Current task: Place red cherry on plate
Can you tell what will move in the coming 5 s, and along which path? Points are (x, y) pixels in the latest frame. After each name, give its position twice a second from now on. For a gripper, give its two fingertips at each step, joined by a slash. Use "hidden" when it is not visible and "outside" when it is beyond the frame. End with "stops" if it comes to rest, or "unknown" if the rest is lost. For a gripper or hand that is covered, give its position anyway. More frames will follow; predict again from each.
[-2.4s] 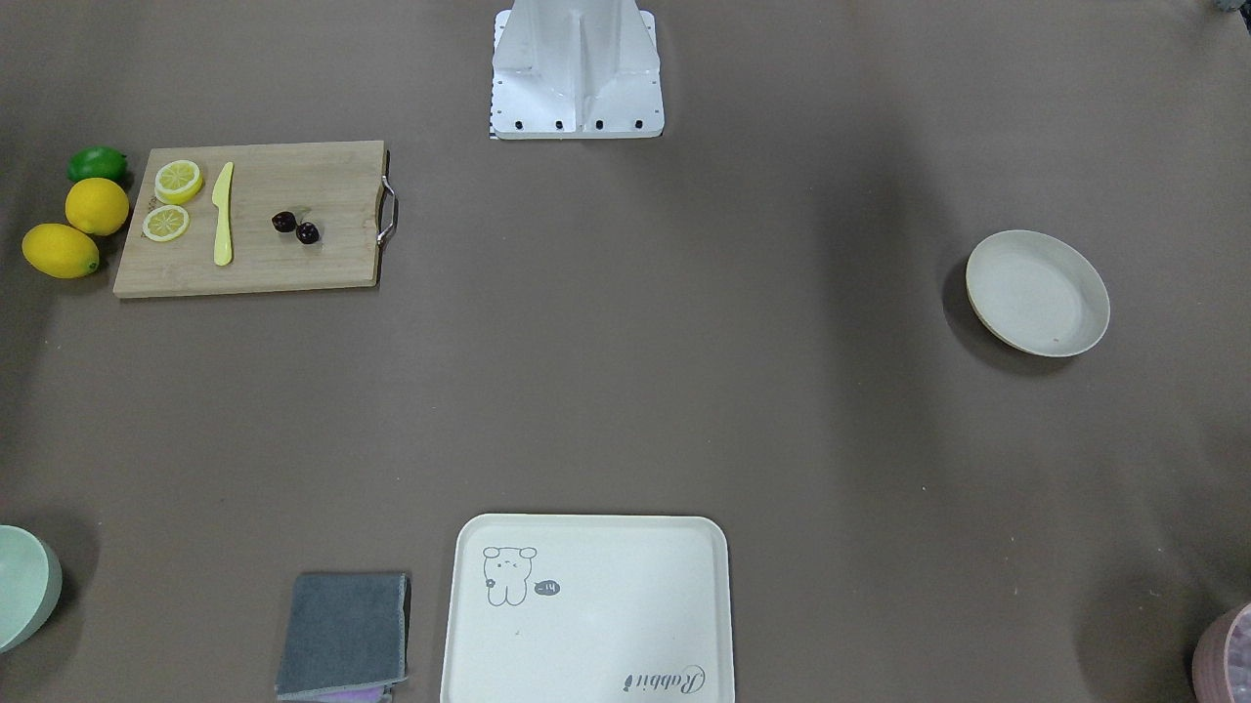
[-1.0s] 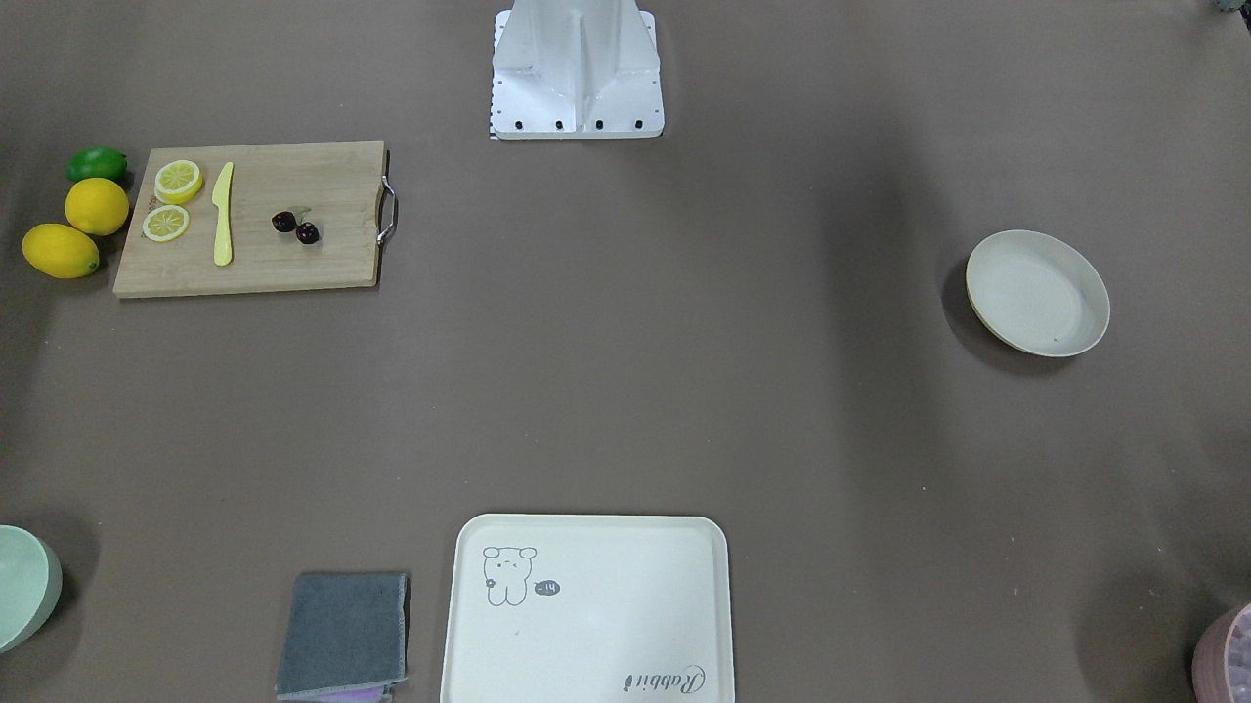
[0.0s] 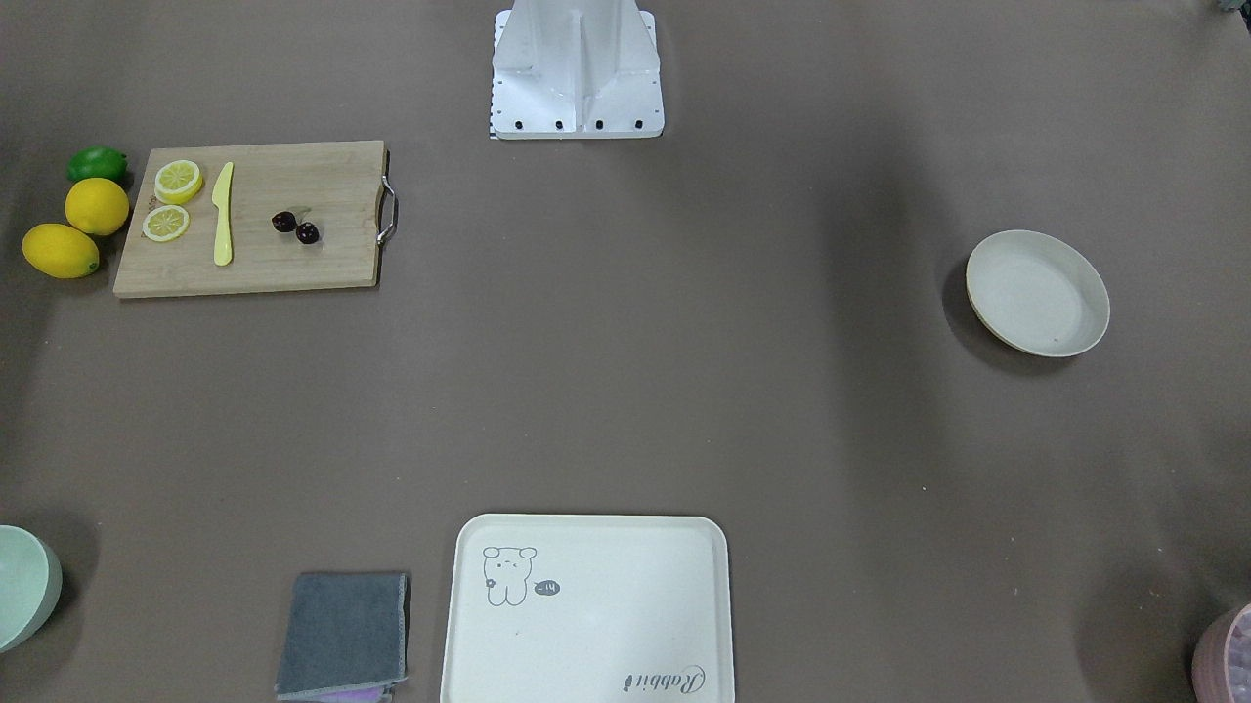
robot's left gripper: outside outside outside outside outside outside (1238, 301)/(1183, 287) (1169, 304)/(1114, 289) (1128, 302)/(1078, 286) (1105, 301)/(1076, 291) (1100, 299)/(1080, 292)

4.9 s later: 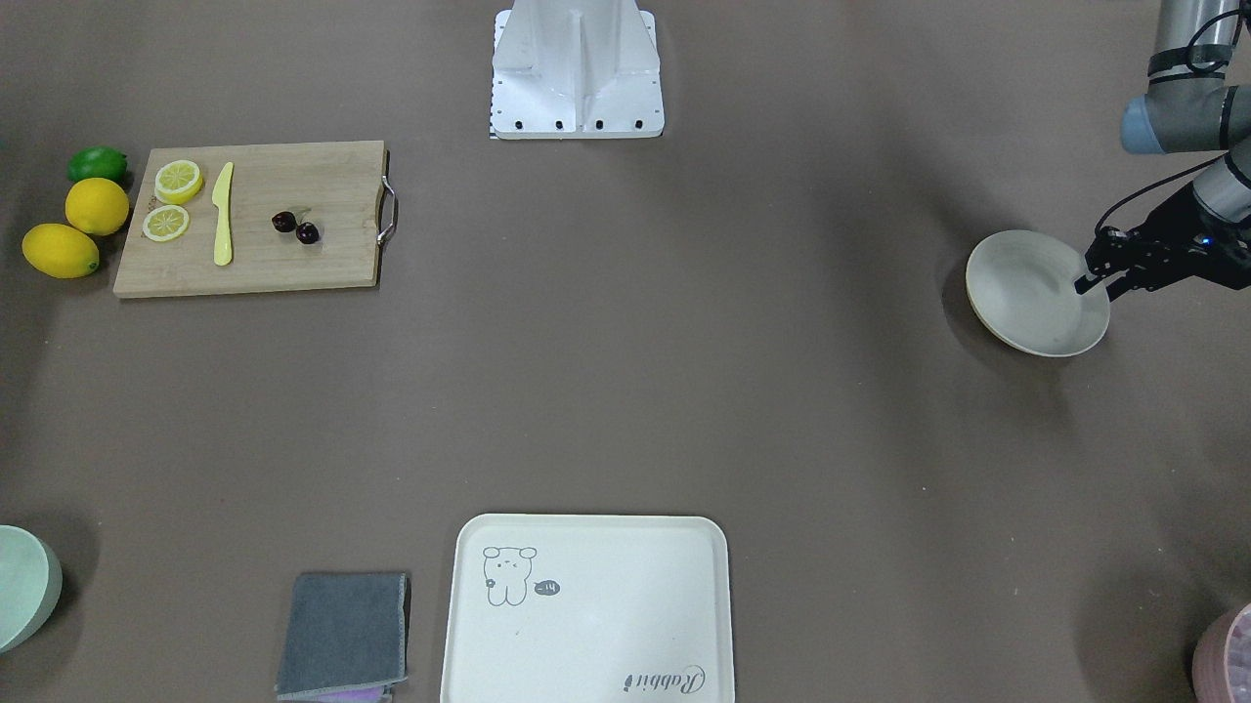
round cream plate: (1038, 293) (1030, 289) (1022, 285) (890, 297) (757, 310) (638, 318) (605, 306) (586, 299) stops
robot's left gripper: (1103, 300)/(1078, 291) (1090, 296)/(1088, 295) (1096, 313)/(1094, 312) (1056, 336)/(1054, 335) (895, 336)/(892, 336) (708, 305)/(706, 305) (661, 282)/(659, 282) (667, 300)/(652, 300) (707, 327)/(649, 330) (744, 356)/(674, 355) (757, 366)/(684, 364)
robot's right gripper: outside outside outside outside outside outside (32, 268)/outside (108, 261)/(22, 279) (198, 245)/(116, 263) (275, 230)/(204, 257) (345, 217)/(280, 241)

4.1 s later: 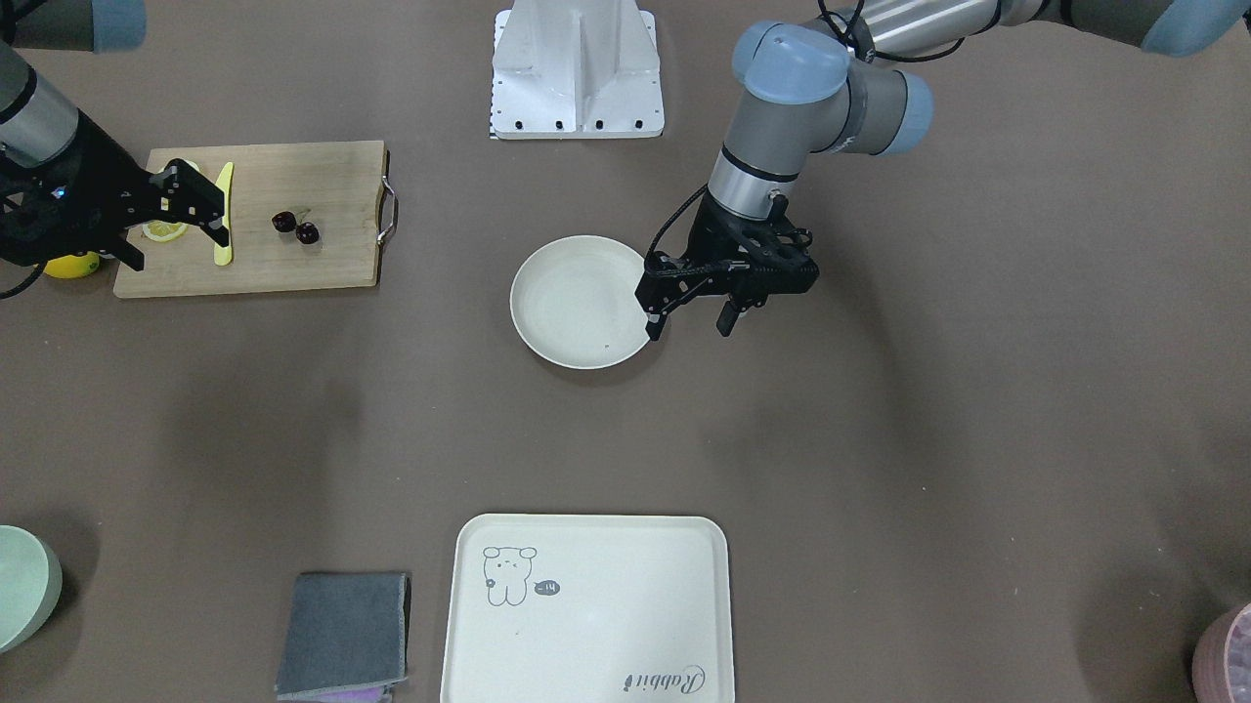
pair of dark red cherries: (295, 227) (295, 227) (295, 227) (295, 227) (295, 227) (296, 227) (322, 234) (410, 255) (498, 275) (534, 280) (570, 284)
robot's left gripper: (719, 333)/(654, 336) (750, 361)/(678, 359) (758, 367)/(685, 365) (756, 366)/(683, 364) (755, 366)/(683, 364) (755, 366)/(683, 364) (760, 370)/(688, 369) (795, 395)/(722, 395) (871, 435)/(796, 435) (928, 455)/(851, 458) (942, 461)/(863, 462)
robot's right gripper: (222, 241)/(143, 263) (300, 226)/(231, 253) (350, 215)/(286, 238) (350, 217)/(287, 238) (344, 226)/(295, 242) (331, 238)/(313, 244) (355, 243)/(336, 249) (465, 265)/(445, 271) (545, 300)/(525, 306) (586, 317)/(568, 322) (614, 298)/(594, 303)

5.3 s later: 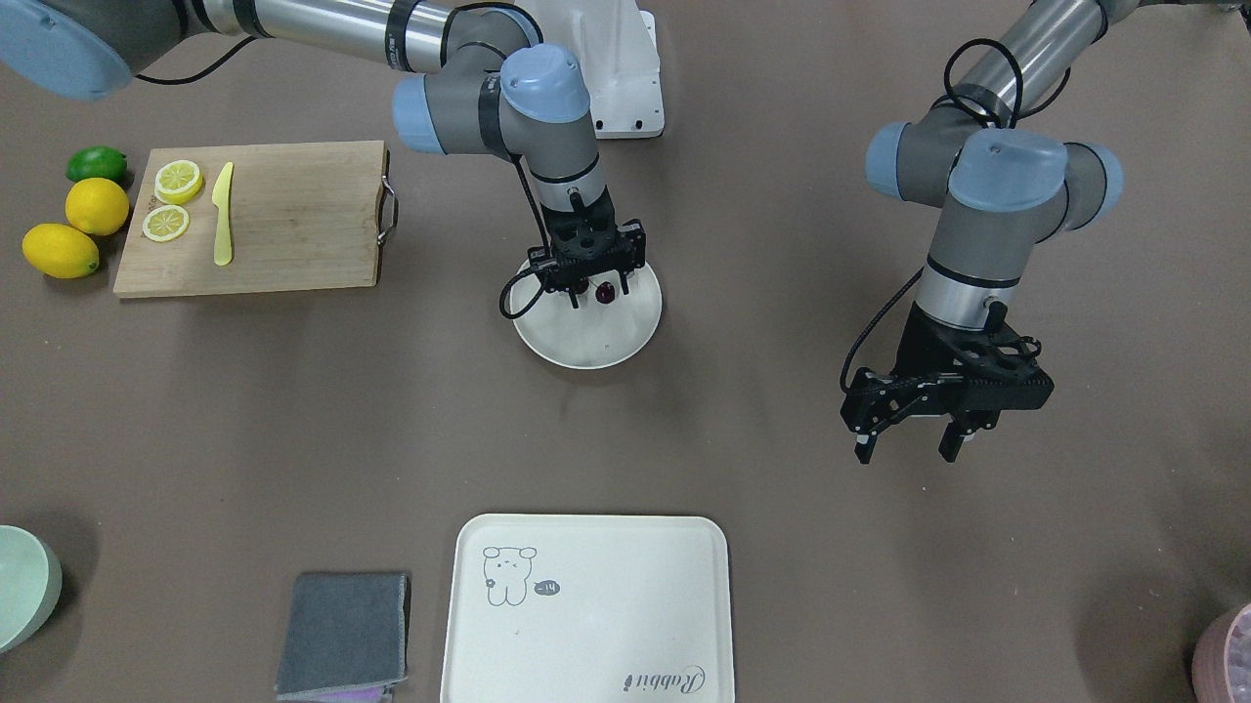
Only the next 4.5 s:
robot's left gripper: (943, 458)/(864, 458) (990, 442)/(912, 437) (1225, 422)/(1135, 407) outside outside outside outside stops
robot's right gripper: (619, 295)/(576, 307) (563, 281)/(486, 293) (333, 305)/(239, 318) outside outside outside outside outside outside outside

